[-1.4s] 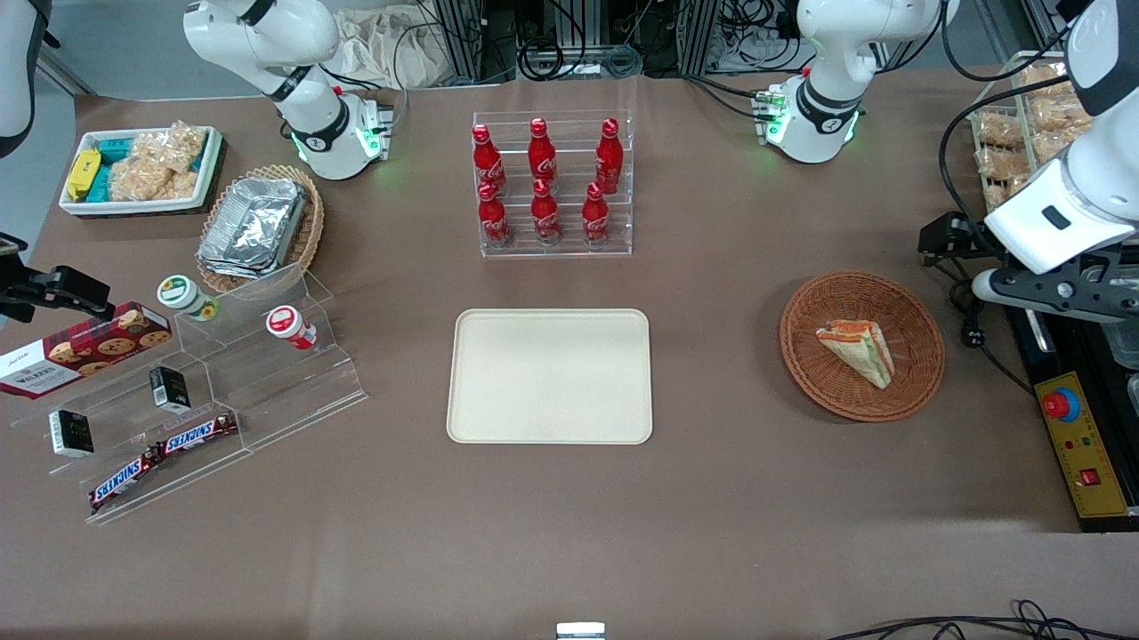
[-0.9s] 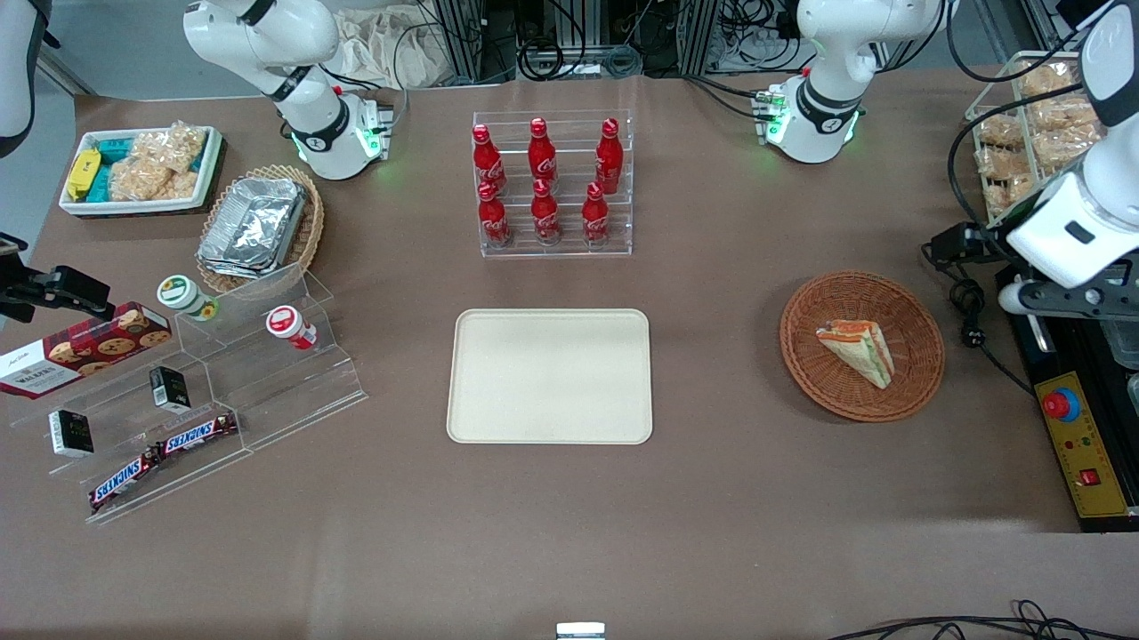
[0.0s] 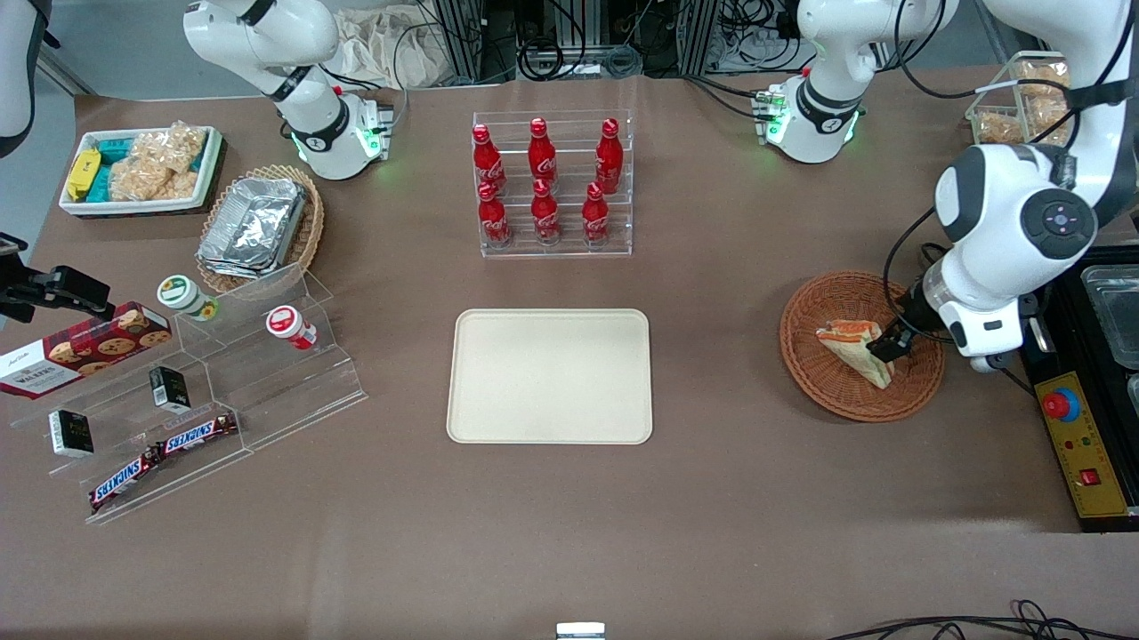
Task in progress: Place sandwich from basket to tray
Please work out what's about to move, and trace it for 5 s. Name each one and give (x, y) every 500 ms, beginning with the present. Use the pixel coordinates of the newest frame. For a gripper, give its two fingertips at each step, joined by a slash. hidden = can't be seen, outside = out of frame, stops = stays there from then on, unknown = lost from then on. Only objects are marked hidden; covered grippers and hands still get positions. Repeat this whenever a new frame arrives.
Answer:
triangular sandwich: (860, 348) (860, 348) (860, 348) (858, 347) (854, 342) (849, 336) (799, 340) (744, 345) (659, 366) (615, 380) (610, 382)
gripper: (883, 355)/(908, 312) (867, 365)/(885, 322) (858, 371)/(877, 330) (860, 373)/(879, 335) (854, 361)/(862, 347) (857, 346)/(862, 340) (874, 350)/(880, 343) (773, 341)/(781, 336) (631, 357)/(639, 356) (605, 373)/(614, 373) (588, 379)/(634, 378)

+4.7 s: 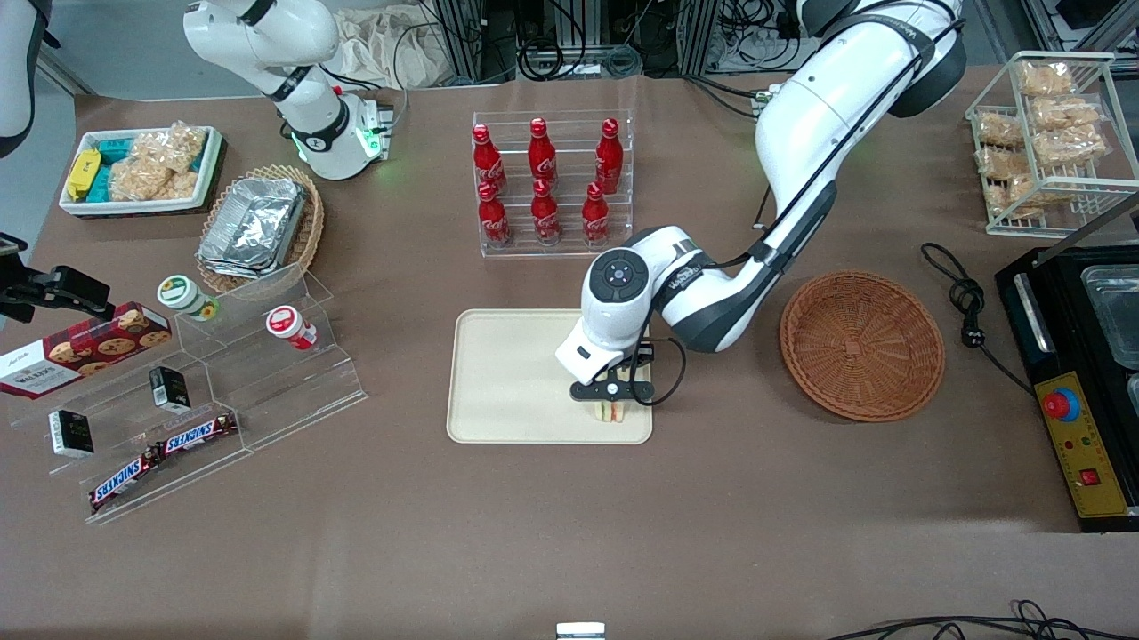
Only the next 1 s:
gripper: (597, 375)/(618, 375) (609, 385)/(663, 380) (744, 345)/(811, 341)

